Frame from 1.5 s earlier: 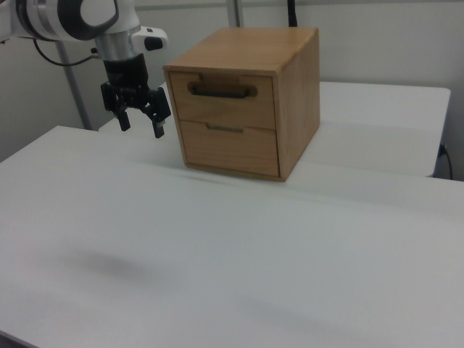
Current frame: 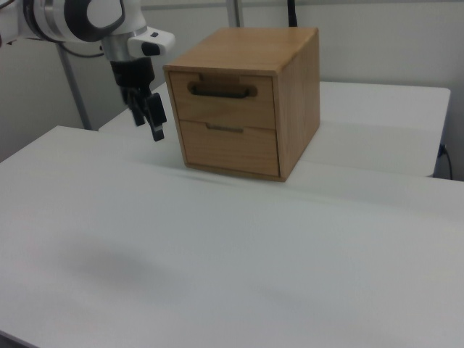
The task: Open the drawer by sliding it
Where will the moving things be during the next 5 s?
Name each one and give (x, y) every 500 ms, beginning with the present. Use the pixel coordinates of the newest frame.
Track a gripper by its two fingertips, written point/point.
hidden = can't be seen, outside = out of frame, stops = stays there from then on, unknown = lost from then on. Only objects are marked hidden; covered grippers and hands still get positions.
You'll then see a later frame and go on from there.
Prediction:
wooden drawer with black handle: (225, 99) (225, 99) (225, 99) (225, 99) (225, 99) (225, 99) (225, 99) (221, 104) (216, 110) (211, 116) (205, 123)
gripper: (160, 139)/(143, 125) (168, 125)/(169, 100) (190, 114)/(199, 84) (209, 101)/(214, 72) (213, 103)/(217, 86) (213, 99)/(215, 92) (213, 99)/(215, 92) (210, 101)/(212, 95) (195, 116)/(197, 110) (185, 136)/(189, 127) (182, 147)/(193, 127)

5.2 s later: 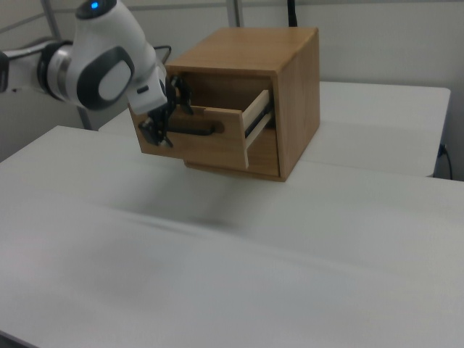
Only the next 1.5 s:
gripper: (171, 144)/(189, 115) (146, 132)/(159, 105) (128, 135)/(116, 116) (125, 141)/(95, 143)

